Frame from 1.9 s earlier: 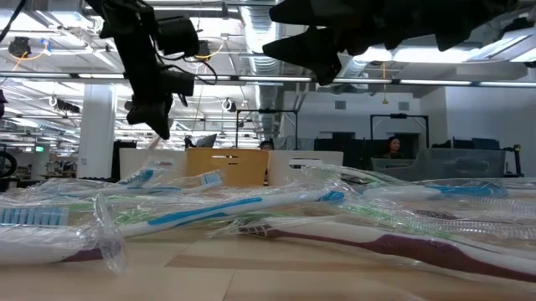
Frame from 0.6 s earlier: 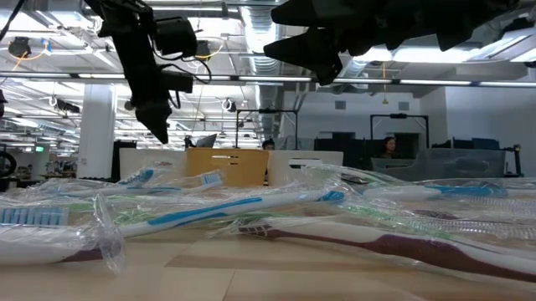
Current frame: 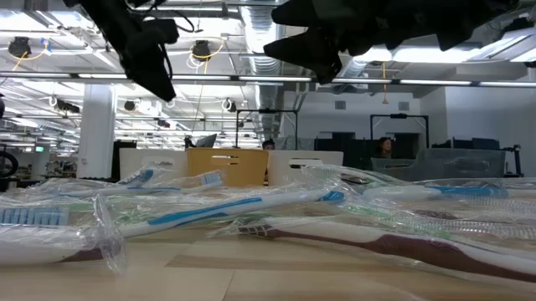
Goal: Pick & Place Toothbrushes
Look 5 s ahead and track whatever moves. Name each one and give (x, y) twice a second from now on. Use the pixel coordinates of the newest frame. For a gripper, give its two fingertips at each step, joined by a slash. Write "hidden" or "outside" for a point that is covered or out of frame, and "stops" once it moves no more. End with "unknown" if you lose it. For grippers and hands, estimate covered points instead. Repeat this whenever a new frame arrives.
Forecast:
robot's left gripper: (169, 99)/(172, 95) (171, 90)/(173, 84) (165, 106)/(165, 102) (166, 87)/(163, 79) (156, 74)/(144, 56) (136, 101)/(122, 82) (154, 82)/(138, 61) (157, 78)/(141, 56) (158, 76)/(143, 55) (161, 73)/(146, 51) (174, 58)/(155, 41)
robot's right gripper: (274, 20)/(266, 52) (275, 23)/(267, 54) (280, 22)/(270, 53) (280, 22)/(269, 52) (279, 26)/(269, 54) (294, 42)/(284, 71) (376, 118)/(368, 135) (408, 205)/(402, 202) (411, 212)/(407, 209) (409, 211)/(407, 210) (414, 211)/(413, 211)

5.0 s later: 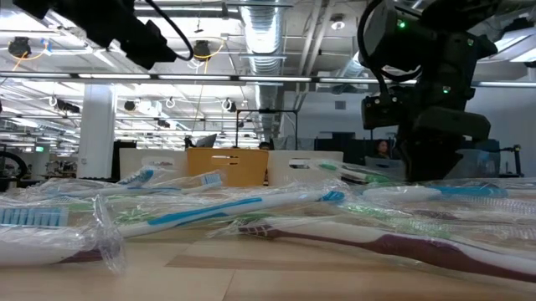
wrapped green and white toothbrush: (387, 178) (399, 171) (350, 94) (300, 18) (277, 13) (273, 11) (267, 17) (265, 21) (263, 34) (234, 49) (231, 61)
robot's left gripper: (174, 58)/(155, 41) (181, 54)/(164, 39) (193, 30)/(175, 18) (199, 12)/outside (240, 13)/outside (259, 3)/outside outside (268, 15)/(267, 11) (268, 29)/(268, 28) (238, 41)/(237, 41) (230, 40)/(229, 40)
robot's right gripper: (414, 211)/(413, 211) (426, 190)/(425, 189) (380, 118)/(379, 118) (283, 39)/(283, 39) (261, 28)/(261, 28) (261, 27)/(262, 28) (256, 42)/(256, 43) (257, 43)/(257, 43) (288, 72)/(289, 80) (329, 87)/(326, 93) (334, 69)/(327, 73)

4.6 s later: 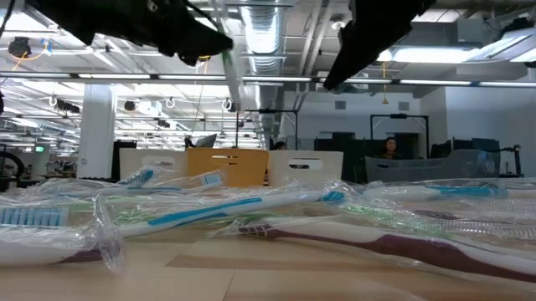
wrapped green and white toothbrush: (227, 52) (232, 63) (238, 75) (242, 88) (240, 108) (236, 131) hidden hidden hidden hidden hidden
robot's left gripper: (231, 46)/(231, 45) (228, 41)/(228, 41) (230, 50)/(230, 51) (250, 104)/(249, 104) (242, 117)/(241, 118) (234, 143)/(234, 144) (233, 144)/(229, 147) (224, 143)/(218, 148) (234, 54)/(230, 53) (222, 12)/(213, 3) (219, 38)/(209, 31)
robot's right gripper: (333, 83)/(329, 88) (336, 64)/(327, 68) (333, 51)/(321, 56) (330, 50)/(319, 55) (333, 49)/(321, 55) (333, 50)/(321, 55) (333, 49)/(321, 56) (333, 49)/(321, 56) (334, 70)/(331, 79) (371, 105)/(356, 103) (377, 129)/(364, 121)

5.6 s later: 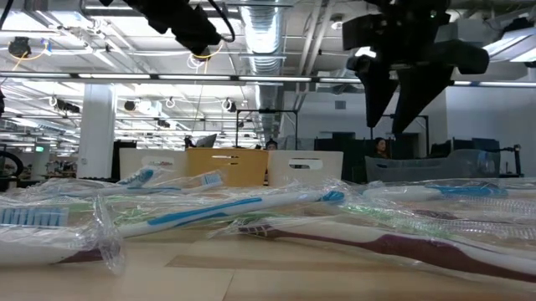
wrapped blue and white toothbrush: (381, 190) (381, 190) (381, 190) (381, 190) (381, 190) (381, 190) (381, 190) (382, 187) (383, 176) (375, 139) (338, 93)
robot's left gripper: (214, 41)/(206, 32) (176, 27)/(164, 15) (167, 13)/outside (161, 37)/(146, 25) (163, 34)/(149, 22) (164, 34)/(149, 22) (165, 33)/(150, 21) (165, 32)/(151, 21) (165, 32)/(151, 20) (160, 48)/(145, 37) (158, 55)/(143, 45)
robot's right gripper: (394, 134)/(371, 128) (386, 136)/(369, 132) (382, 135)/(367, 133) (387, 156)/(368, 153) (384, 161)/(366, 157) (385, 161)/(367, 158) (389, 175)/(369, 171) (394, 212)/(376, 207) (380, 191)/(375, 190) (370, 144)/(368, 144) (302, 70)/(303, 70)

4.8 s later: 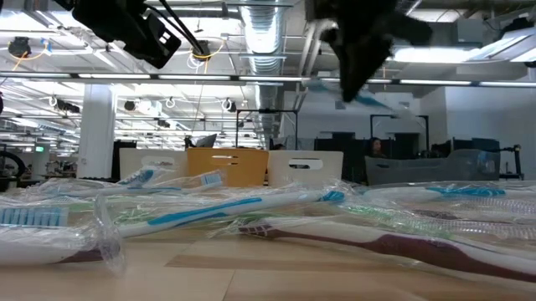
wrapped blue and white toothbrush: (362, 99) (303, 84) (294, 122) (291, 145) (295, 150) (299, 154) (298, 155) (301, 157) (306, 162) (312, 166) (313, 167)
robot's left gripper: (158, 55)/(143, 45) (158, 55)/(143, 45) (157, 56)/(142, 46) (156, 57)/(141, 47) (156, 57)/(141, 47) (156, 57)/(141, 47) (156, 57)/(141, 46) (156, 57)/(141, 47) (152, 61)/(138, 50) (147, 71)/(132, 60) (148, 64)/(133, 53)
robot's right gripper: (339, 96)/(338, 96) (288, 87)/(289, 87) (286, 122)/(287, 122) (287, 149)/(289, 149) (296, 152)/(297, 152) (298, 155)/(302, 155) (295, 154)/(300, 155) (290, 147)/(294, 148) (298, 70)/(300, 72) (290, 30)/(292, 32) (266, 74)/(268, 74)

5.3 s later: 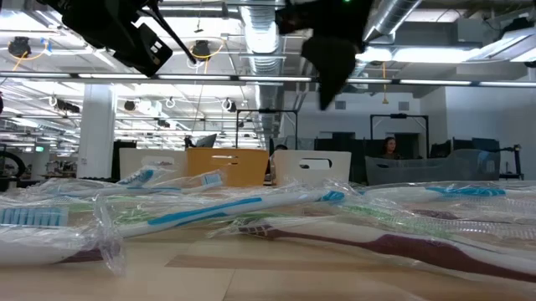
robot's left gripper: (147, 65)/(132, 54) (146, 65)/(132, 55) (147, 65)/(131, 55) (148, 64)/(132, 55) (155, 65)/(139, 57) (179, 34)/(165, 25) (185, 25)/(170, 17) (187, 21)/(172, 13) (198, 9)/(184, 4) outside outside
robot's right gripper: (330, 108)/(331, 106) (381, 95)/(383, 92) (395, 99)/(398, 93) (522, 49)/(523, 54) outside outside outside outside outside outside outside

